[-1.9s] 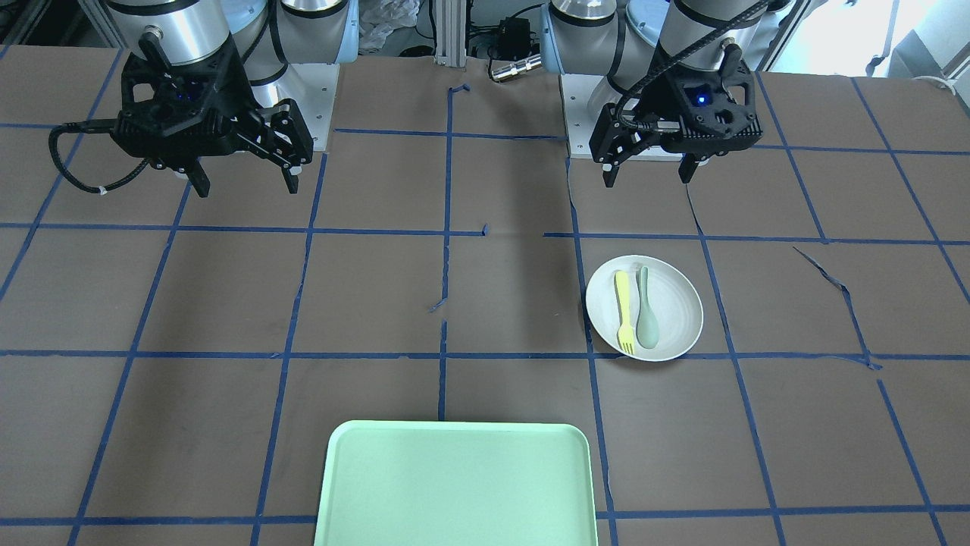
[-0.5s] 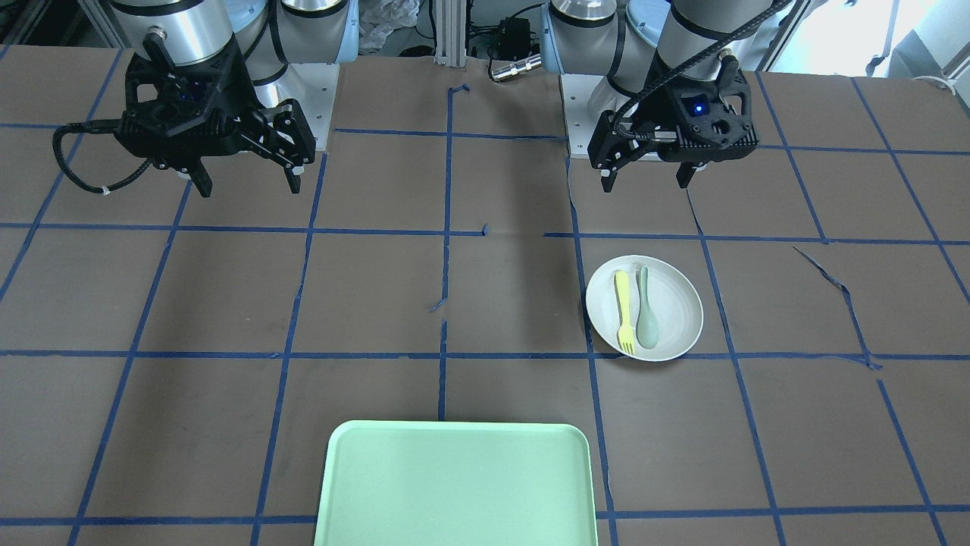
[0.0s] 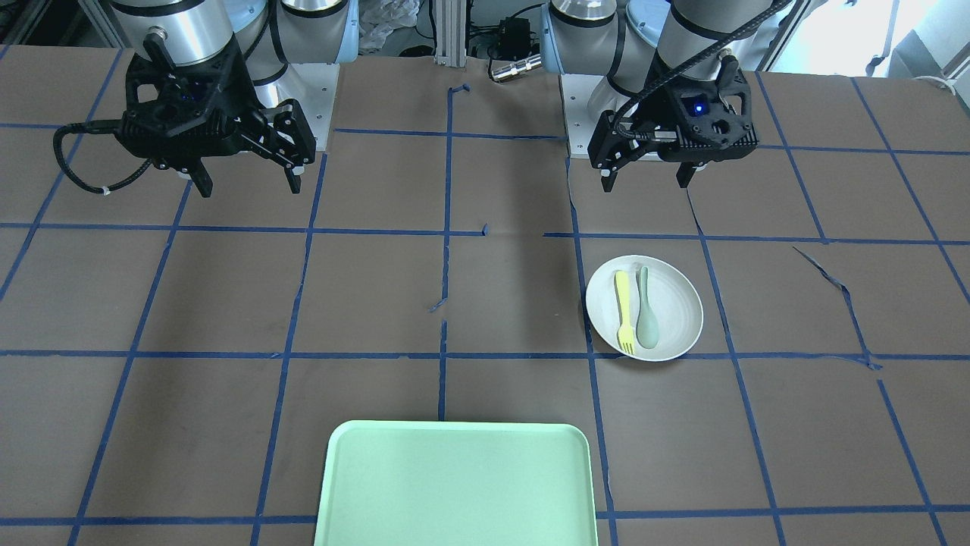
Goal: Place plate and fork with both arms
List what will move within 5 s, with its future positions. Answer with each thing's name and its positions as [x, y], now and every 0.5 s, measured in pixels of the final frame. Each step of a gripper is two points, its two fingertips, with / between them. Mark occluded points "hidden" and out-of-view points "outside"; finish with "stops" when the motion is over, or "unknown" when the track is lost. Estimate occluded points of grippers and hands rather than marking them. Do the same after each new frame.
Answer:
white round plate: [644, 308] [644, 308] [644, 308] [644, 308] [645, 310] [647, 314] [648, 319] [640, 331] [626, 350] [590, 399] [540, 460]
yellow plastic fork: [624, 311] [624, 311] [624, 311] [624, 311] [625, 313] [627, 319] [629, 325] [620, 338] [604, 356] [565, 403] [518, 463]
pale green spoon: [647, 308] [647, 308] [647, 308] [647, 308] [648, 310] [650, 314] [653, 317] [642, 330] [626, 349] [590, 396] [542, 456]
robot's left gripper: [676, 184]/[607, 188] [683, 194]/[615, 197] [736, 248]/[678, 249] [728, 286]/[683, 287] [713, 306]/[681, 307] [701, 308]/[686, 308] [698, 311]/[696, 311] [707, 321]/[705, 321] [685, 344]/[683, 343] [656, 399]/[654, 399] [613, 487]/[611, 487]

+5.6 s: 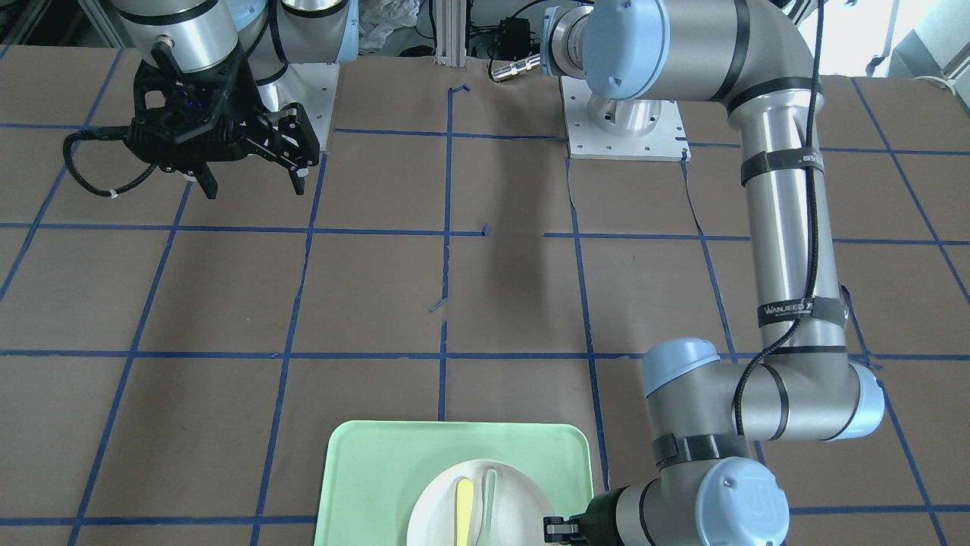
robot's left gripper: [555, 535]/[553, 535] [539, 538]/[537, 538] [538, 542]/[533, 542] [565, 542]/[524, 543] [647, 449]/[585, 452] [696, 313]/[629, 317] [689, 235]/[619, 236] [680, 216]/[609, 214] stops
robot's right gripper: [299, 192]/[219, 195] [299, 192]/[219, 195] [299, 192]/[219, 195] [299, 192]/[219, 195] [299, 193]/[219, 196] [299, 192]/[219, 195] [299, 192]/[219, 196] [307, 220]/[228, 224] [328, 338]/[249, 342] [392, 472]/[316, 475] [434, 520]/[372, 513]

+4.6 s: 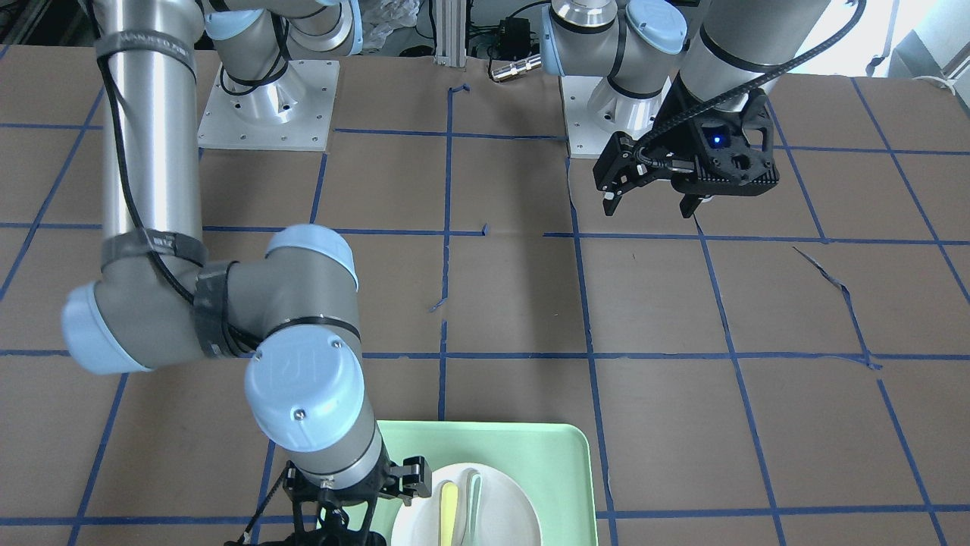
yellow plastic fork: [447, 537] [447, 537] [447, 537] [447, 537] [447, 537] [446, 536] [443, 535] hidden hidden [368, 523] [368, 523]
robot's right gripper: [406, 497]/[334, 498] [444, 520]/[386, 512] [458, 517]/[413, 509] [458, 513]/[423, 509] [457, 511]/[425, 509] [454, 511]/[429, 510] [449, 511]/[433, 510] [434, 506]/[417, 507] [378, 501]/[362, 502] [376, 493]/[360, 495] [382, 478]/[340, 484]

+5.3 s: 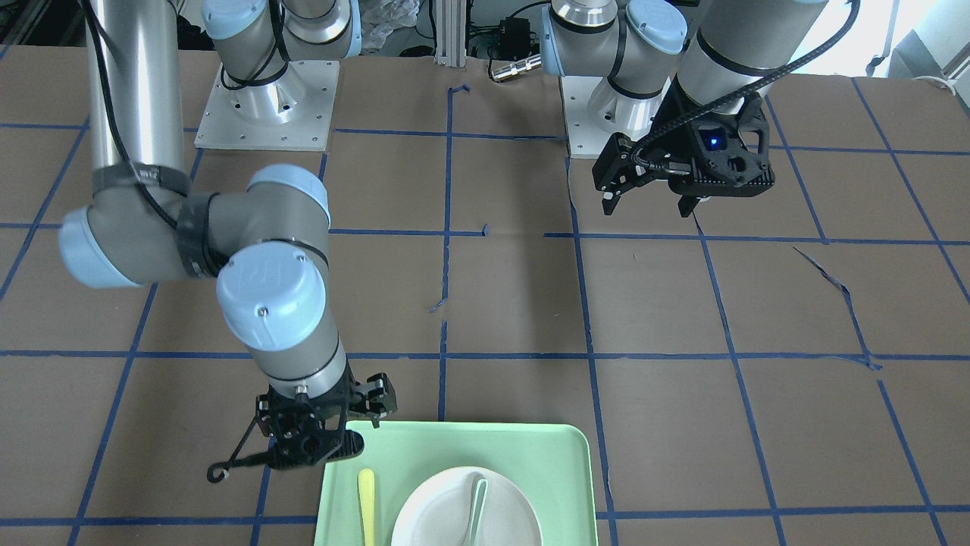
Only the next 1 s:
robot's right gripper: [374, 423]/[306, 436] [324, 293]/[250, 300] [299, 208]/[222, 211]

